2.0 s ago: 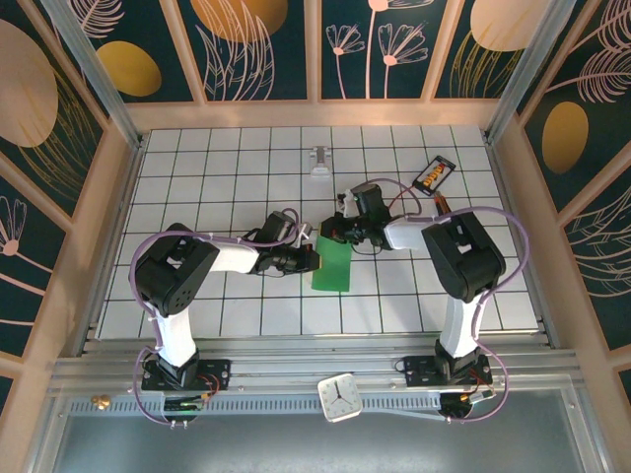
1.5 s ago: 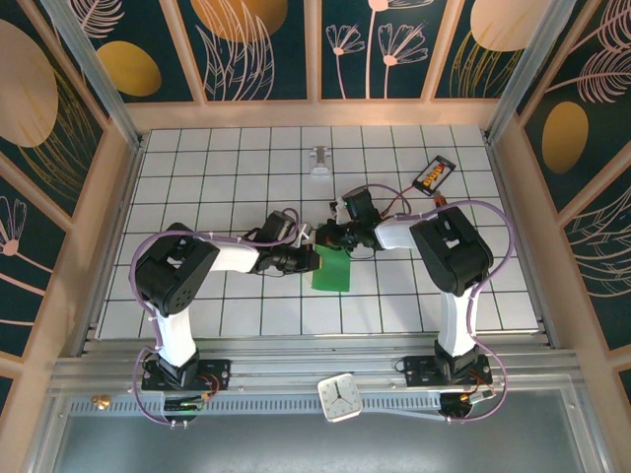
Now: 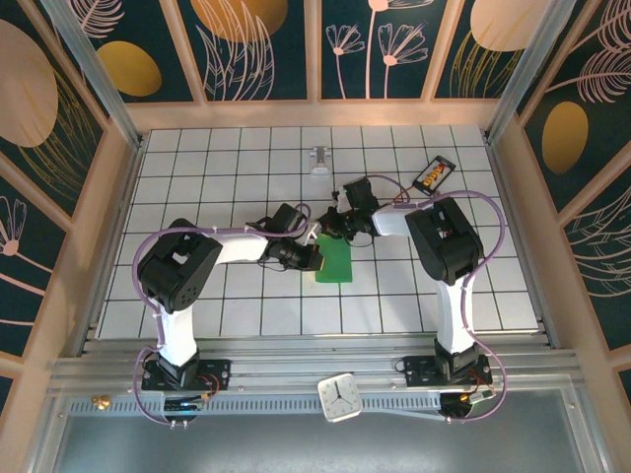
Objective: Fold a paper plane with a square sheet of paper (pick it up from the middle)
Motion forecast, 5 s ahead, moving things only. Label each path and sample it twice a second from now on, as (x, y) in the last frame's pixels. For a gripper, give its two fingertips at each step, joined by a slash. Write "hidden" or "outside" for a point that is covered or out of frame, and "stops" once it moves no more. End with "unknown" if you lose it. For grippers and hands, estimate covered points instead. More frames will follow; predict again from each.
robot's right gripper: (317, 230)/(317, 230) (322, 220)/(322, 221) (337, 223)/(337, 223) (325, 236)/(326, 236) (317, 246)/(317, 246) (321, 237)/(321, 237) (321, 233)/(321, 234) (323, 226)/(324, 226) (341, 206)/(341, 206) (333, 222)/(333, 222) (327, 232)/(327, 232)

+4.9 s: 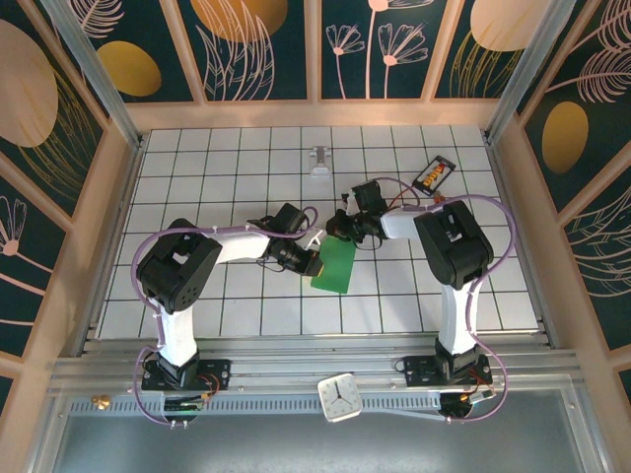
robot's left gripper: (318, 273)/(319, 273) (318, 255)/(318, 255) (324, 250)/(324, 249) (318, 261)/(319, 261) (315, 278)/(316, 278) (311, 291)/(311, 291) (322, 266)/(322, 266) (318, 271)/(318, 271) stops
robot's right gripper: (326, 232)/(326, 232) (327, 231)/(327, 231) (327, 231)/(327, 231) (327, 231)/(327, 231) (327, 231)/(327, 231) (327, 231)/(327, 231) (326, 231)/(327, 231) (323, 226)/(323, 227) (315, 244)/(315, 244) (322, 234)/(322, 234) (322, 227)/(323, 227)

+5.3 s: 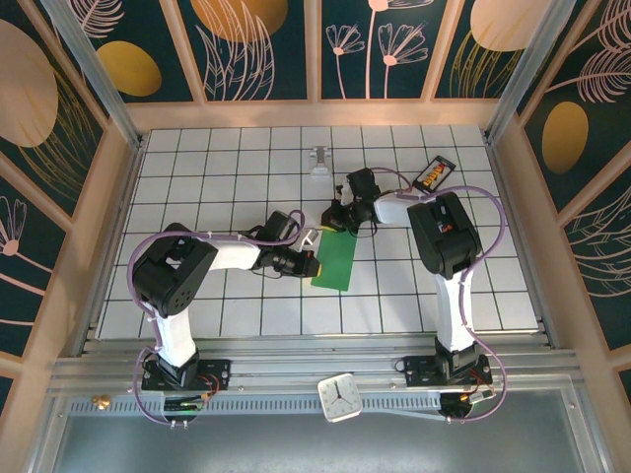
robot's left gripper: (318, 274)/(318, 274) (319, 272)/(320, 272) (324, 247)/(328, 246) (326, 247)/(326, 247) (307, 256)/(315, 254) (317, 272)/(318, 272) (314, 285)/(315, 285) stops
robot's right gripper: (323, 225)/(323, 225) (341, 203)/(342, 203) (348, 241)/(348, 242) (342, 260)/(344, 260) (339, 248)/(341, 248) (343, 282)/(350, 284) (340, 287)/(348, 290) (340, 290)/(348, 294) (339, 290)/(346, 293) (335, 286)/(341, 289) (336, 284)/(342, 287)

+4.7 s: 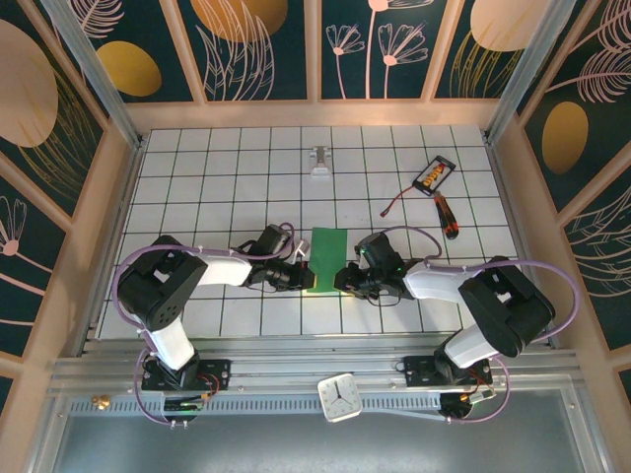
robot's left gripper: (315, 285)/(315, 285) (315, 285)/(315, 285) (315, 285)/(315, 285) (315, 285)/(315, 285) (315, 285)/(315, 285) (315, 285)/(315, 285) (315, 285)/(315, 285) (315, 285)/(315, 285) (315, 285)/(315, 285) (312, 269)/(321, 270) (308, 266)/(323, 279)
robot's right gripper: (335, 286)/(342, 289) (337, 284)/(343, 286) (338, 284)/(344, 286) (339, 283)/(345, 286) (342, 286)/(349, 288) (340, 288)/(346, 290) (337, 287)/(343, 289) (337, 285)/(341, 287) (339, 281)/(340, 281) (340, 276)/(340, 276) (338, 273)/(338, 273)

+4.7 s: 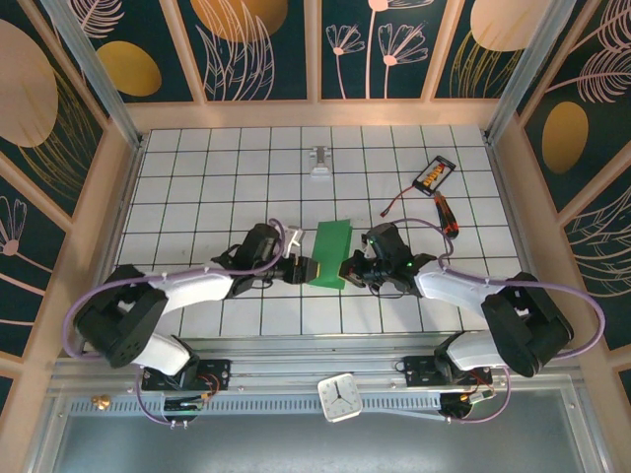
green folded paper: (330, 254) (331, 255) (332, 256) (332, 256) (334, 259) (334, 262) stops
robot's left gripper: (305, 264)/(318, 268) (314, 269)/(329, 287) (321, 265)/(333, 284) (331, 270)/(335, 277) (334, 275)/(334, 275) (336, 273)/(336, 273) (339, 277)/(339, 277) (343, 277)/(344, 277) (339, 273)/(339, 273) (331, 274)/(331, 274) (326, 272)/(327, 272)
robot's right gripper: (339, 274)/(339, 274) (338, 272)/(338, 272) (338, 271)/(338, 271) (339, 272)/(339, 272) (339, 272)/(339, 272) (354, 246)/(357, 250) (345, 238)/(350, 240) (344, 239)/(348, 241) stops

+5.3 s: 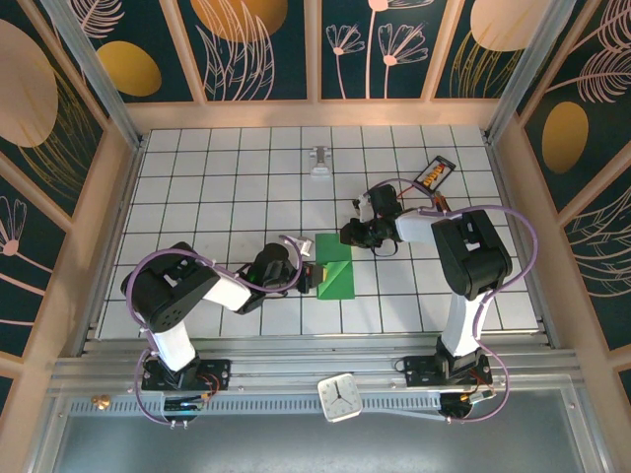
robot's right gripper: (341, 241)/(344, 241) (340, 240)/(344, 241) (339, 240)/(343, 241) (339, 240)/(343, 241) (339, 240)/(343, 241) (339, 240)/(343, 241) (339, 240)/(343, 241) (338, 240)/(342, 240) (341, 233)/(346, 233) (345, 226)/(350, 227) (347, 227)/(352, 228)

